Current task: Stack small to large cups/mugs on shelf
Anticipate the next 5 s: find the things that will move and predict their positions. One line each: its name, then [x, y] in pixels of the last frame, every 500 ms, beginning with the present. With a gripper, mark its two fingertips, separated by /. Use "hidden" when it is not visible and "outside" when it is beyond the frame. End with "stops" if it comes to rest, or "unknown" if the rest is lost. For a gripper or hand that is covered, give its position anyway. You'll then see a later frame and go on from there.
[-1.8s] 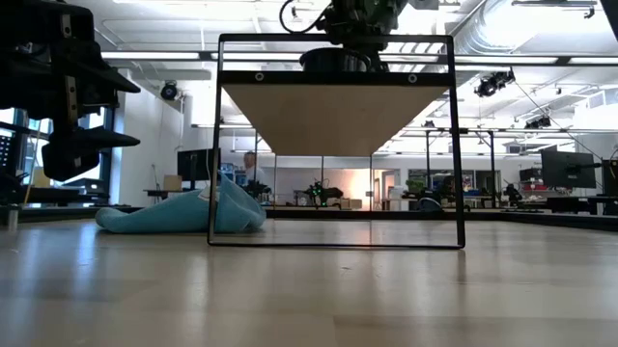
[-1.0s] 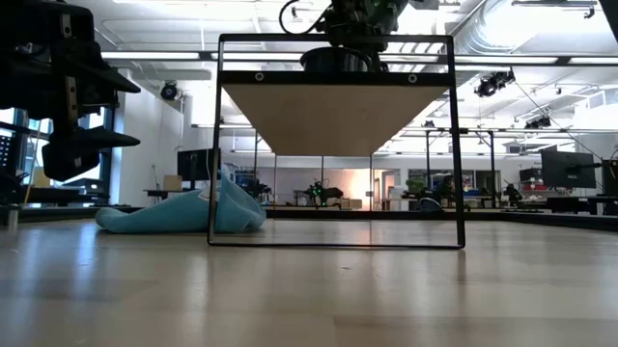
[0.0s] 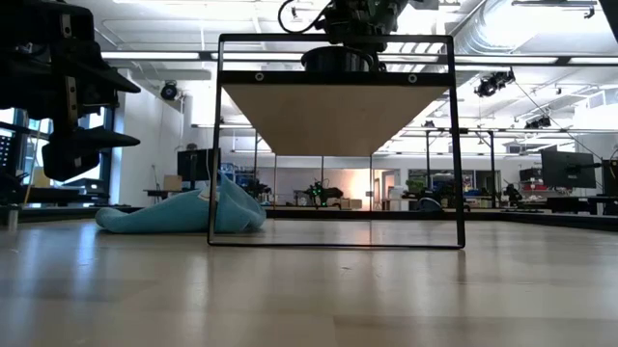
left gripper: [140, 91]/[140, 142] [140, 91]/[140, 142] [140, 91]/[140, 142] [140, 91]/[140, 142] [140, 91]/[140, 142] [140, 91]/[140, 142] [140, 91]/[140, 142] [140, 91]/[140, 142] [129, 84]/[131, 140] [119, 105]/[114, 135] [120, 104]/[104, 109]
right gripper: [361, 68]/[376, 70] [359, 69]/[374, 71] [358, 69]/[375, 71] [356, 69]/[377, 71] [355, 69]/[379, 71] [354, 67]/[381, 70] [354, 62]/[383, 67] [354, 56]/[384, 65] [363, 34]/[396, 38] outside outside

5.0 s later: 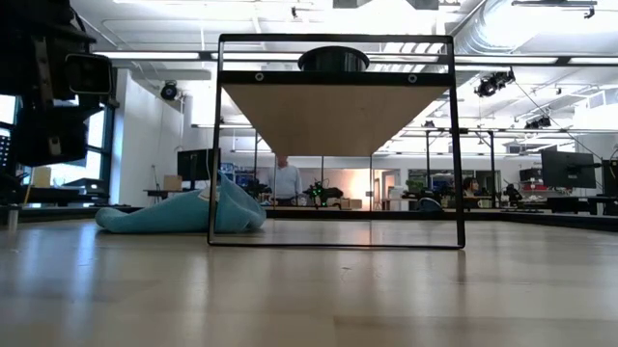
left gripper: [120, 104]/[104, 109] [120, 104]/[103, 102] [119, 103]/[101, 98] [97, 90]/[85, 93] [85, 81]/[80, 90] [93, 26]/[101, 42] outside outside outside outside outside

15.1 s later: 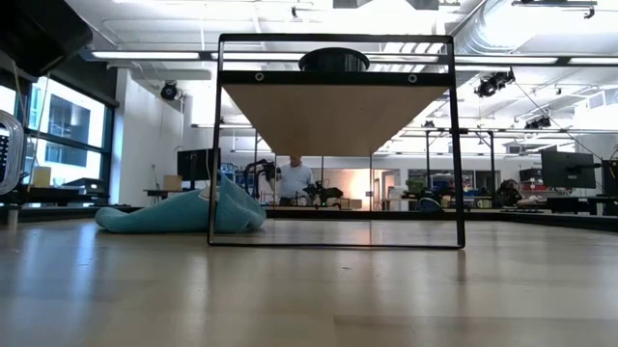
clear footed glass mug: [4, 154] [6, 154] [8, 154] hidden [6, 130] [11, 145] [17, 159] [27, 172] stops
left gripper: outside outside outside outside outside outside [1, 146]/[11, 135] [5, 172]/[18, 155] [6, 177]/[22, 157] [7, 172]/[44, 143] [8, 171]/[49, 139]

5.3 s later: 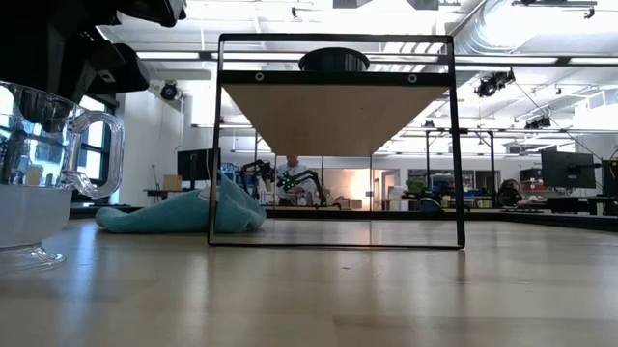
clear footed glass mug: [29, 174] [25, 169] [28, 113] [75, 39] [137, 19] [189, 8] [222, 13] [248, 26] [288, 25] [298, 32] [315, 36]
left gripper: [8, 170]/[46, 137] [6, 165]/[28, 144] [12, 103]/[31, 92] outside outside outside outside [235, 16]/[218, 19] [275, 16]/[257, 17] [287, 24]/[268, 25] [302, 27]/[284, 29]
right gripper: outside outside outside outside outside outside [483, 13]/[495, 0] [497, 13]/[511, 0] [504, 25]/[517, 1] [509, 7]/[523, 0] [504, 27]/[520, 6]

